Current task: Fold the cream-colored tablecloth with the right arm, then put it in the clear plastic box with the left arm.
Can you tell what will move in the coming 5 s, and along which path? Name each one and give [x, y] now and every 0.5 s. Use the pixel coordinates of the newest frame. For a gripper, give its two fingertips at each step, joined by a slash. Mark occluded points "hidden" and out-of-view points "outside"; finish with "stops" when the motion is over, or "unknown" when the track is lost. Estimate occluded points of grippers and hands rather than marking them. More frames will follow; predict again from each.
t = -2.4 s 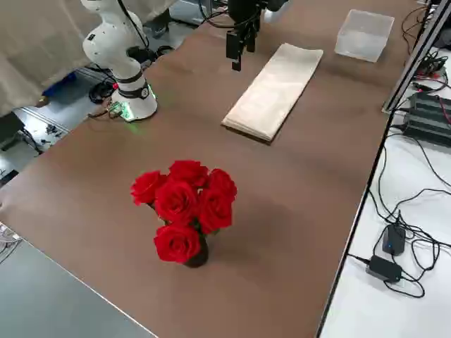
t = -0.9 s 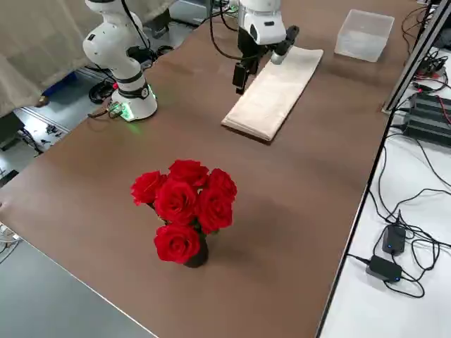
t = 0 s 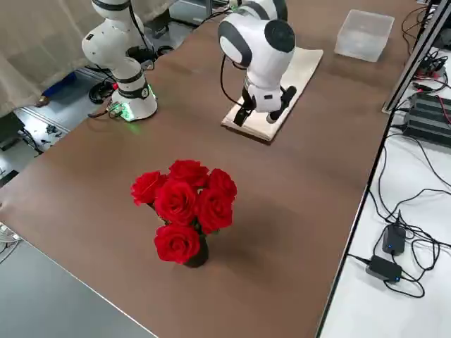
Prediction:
robot's right gripper: [240, 123]/[254, 104] [235, 129]/[249, 111] [236, 133]/[250, 116] [234, 134]/[248, 117] [236, 132]/[249, 116] [236, 136]/[248, 121] [237, 136]/[249, 121] [242, 136]/[254, 121] [243, 136]/[254, 123] [245, 134]/[253, 124] [247, 131]/[250, 127]

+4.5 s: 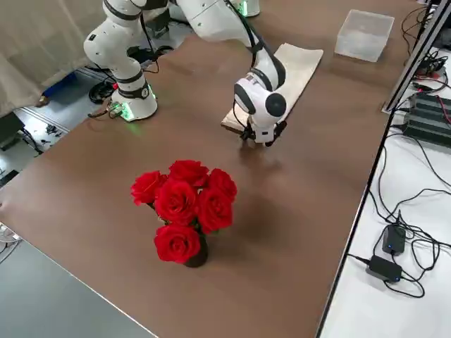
cream-colored tablecloth: [273, 90] [273, 90] [274, 89] [274, 88] [275, 86] [275, 84] [276, 79] [278, 74] [279, 69] [279, 65] [280, 62]
robot's right gripper: [245, 134]/[253, 124] [247, 131]/[250, 127] [249, 129]/[249, 128] [249, 128]/[250, 128] [253, 123]/[253, 123] [254, 109]/[254, 109] [256, 94]/[257, 94] [258, 78]/[259, 77] [265, 61]/[265, 60] [270, 45]/[270, 45] [272, 33]/[272, 32]

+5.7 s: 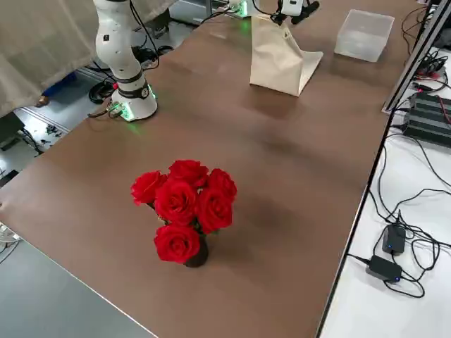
cream-colored tablecloth: [281, 58] [284, 60] [285, 62] [285, 63] [285, 64] [286, 65] [287, 66] [288, 67] stops
robot's right gripper: [279, 24]/[279, 23] [282, 31]/[282, 31] [284, 35]/[285, 35] [281, 37]/[281, 37] [281, 40]/[281, 40] [282, 42]/[282, 42] [287, 43]/[288, 43] [288, 46]/[288, 45] [287, 46]/[288, 46] [287, 44]/[290, 41] [285, 44]/[298, 32]

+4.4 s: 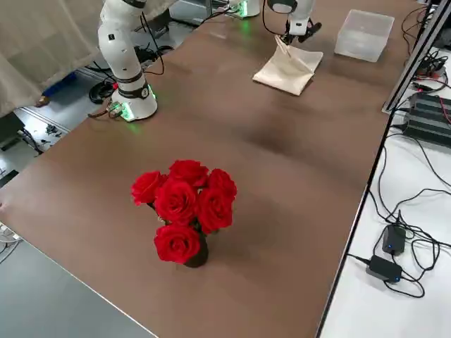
robot's left gripper: outside outside outside outside outside outside outside [316, 3]/[321, 1] [308, 26]/[313, 24] [309, 40]/[314, 39] [312, 51]/[316, 50]
robot's right gripper: [286, 44]/[289, 42] [285, 44]/[297, 34] [282, 51]/[296, 41] [282, 64]/[295, 54] [281, 70]/[295, 61] [284, 77]/[298, 68] [294, 96]/[310, 89] [294, 93]/[310, 84] [282, 88]/[301, 77] [259, 74]/[281, 62] [240, 80]/[263, 67]

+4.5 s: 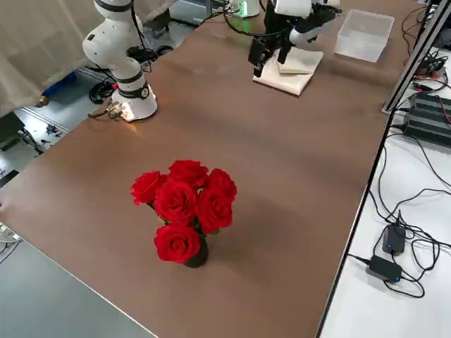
cream-colored tablecloth: [289, 70] [289, 70] [289, 70] [289, 70] [291, 69] [293, 68] [296, 64] [295, 63] [293, 62] [292, 63] [291, 67]
robot's left gripper: [309, 40]/[314, 39] [312, 51]/[316, 50] [311, 55]/[315, 54] [311, 57]/[312, 56] [315, 56]/[316, 56] [318, 55]/[318, 55] [319, 44]/[319, 44] [314, 38]/[314, 38] [308, 39]/[308, 39] [303, 45]/[303, 45] [301, 58]/[301, 58]
robot's right gripper: [259, 74]/[281, 62] [240, 80]/[263, 67] [244, 68]/[265, 54] [251, 62]/[271, 47] [257, 50]/[275, 35] [257, 51]/[275, 36] [257, 54]/[275, 39] stops

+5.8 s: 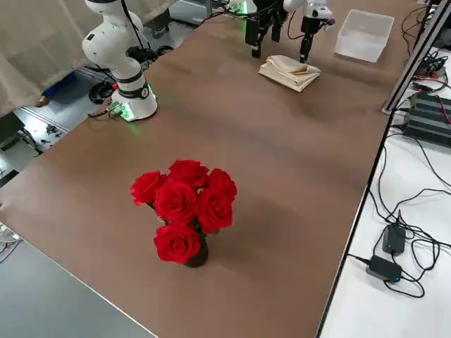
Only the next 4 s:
robot's left gripper: [303, 61]/[305, 58] [316, 38]/[321, 35] [322, 40]/[328, 40] [311, 55]/[317, 56] [306, 60]/[312, 62] [299, 64]/[305, 65] [295, 66]/[300, 68] stops

